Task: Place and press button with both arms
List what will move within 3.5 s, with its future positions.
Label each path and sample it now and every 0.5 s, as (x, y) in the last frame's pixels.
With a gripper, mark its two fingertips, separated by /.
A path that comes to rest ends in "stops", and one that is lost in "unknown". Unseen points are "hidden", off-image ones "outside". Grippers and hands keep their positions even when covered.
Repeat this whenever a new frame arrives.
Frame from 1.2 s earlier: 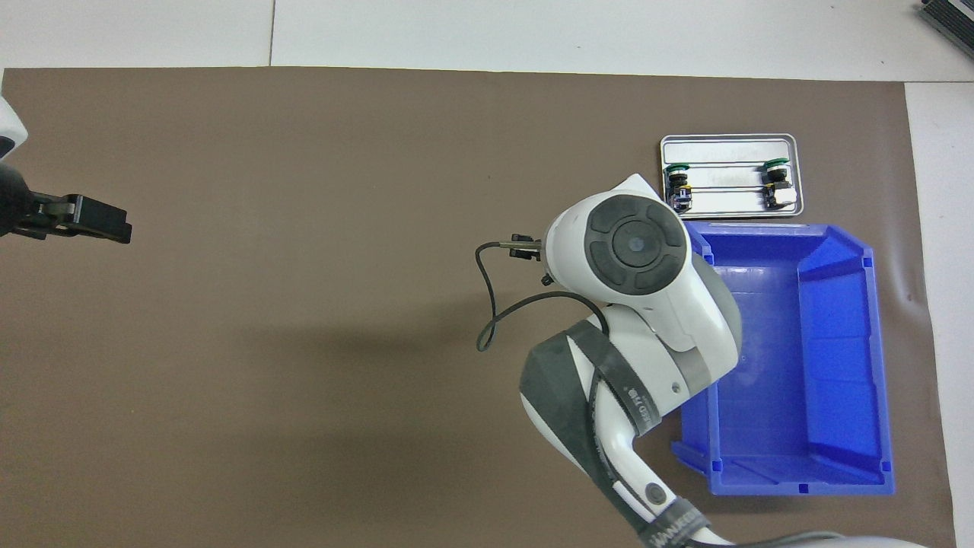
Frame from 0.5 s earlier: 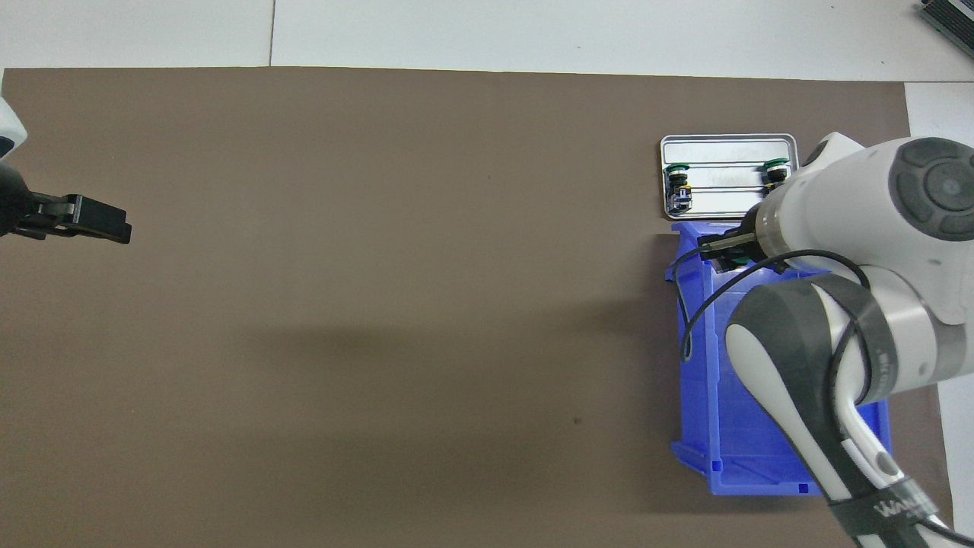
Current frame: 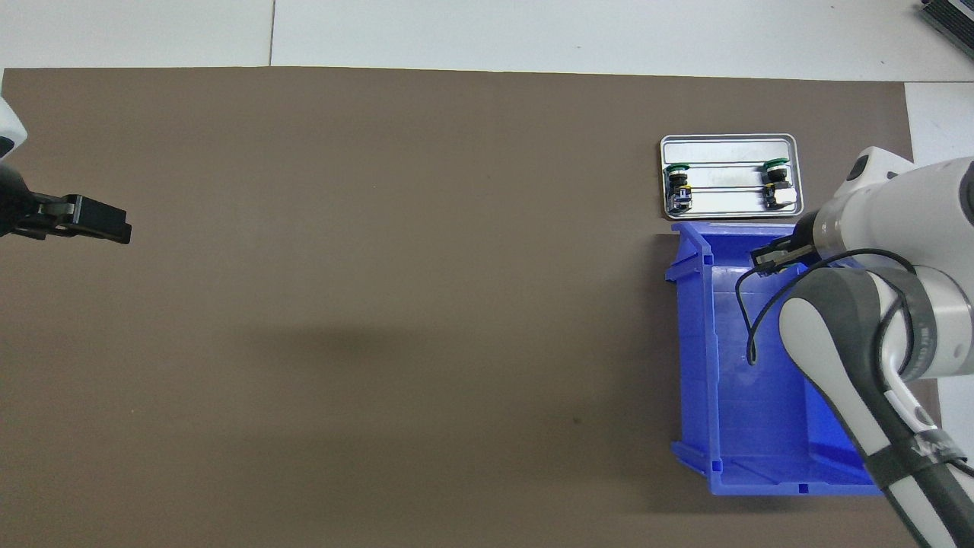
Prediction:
robot's right gripper: (786, 247)/(764, 256) (762, 249)/(743, 259) (764, 256)/(745, 266) (789, 242)/(738, 264) (836, 233)/(771, 238) (907, 230)/(827, 223) (897, 245)/(812, 230) (894, 249)/(809, 236)

